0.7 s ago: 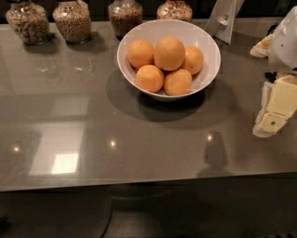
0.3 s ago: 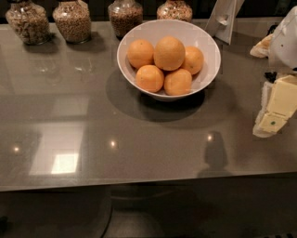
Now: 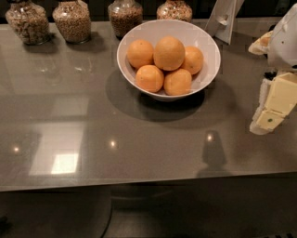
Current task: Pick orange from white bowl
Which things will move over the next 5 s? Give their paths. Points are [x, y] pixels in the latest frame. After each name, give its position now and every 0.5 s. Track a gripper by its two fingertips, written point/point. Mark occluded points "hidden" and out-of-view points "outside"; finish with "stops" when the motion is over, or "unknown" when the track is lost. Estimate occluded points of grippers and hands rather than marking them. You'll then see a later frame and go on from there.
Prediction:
robot gripper: [255, 130]/[249, 50] [231, 114]/[231, 40] [216, 102]/[217, 33] [204, 91]/[209, 26] [195, 79]/[206, 16] [186, 74]/[195, 17] [176, 70]/[185, 19] [169, 67]/[177, 20] [166, 68]/[173, 22] [163, 72]/[168, 30] [161, 71]/[166, 36]

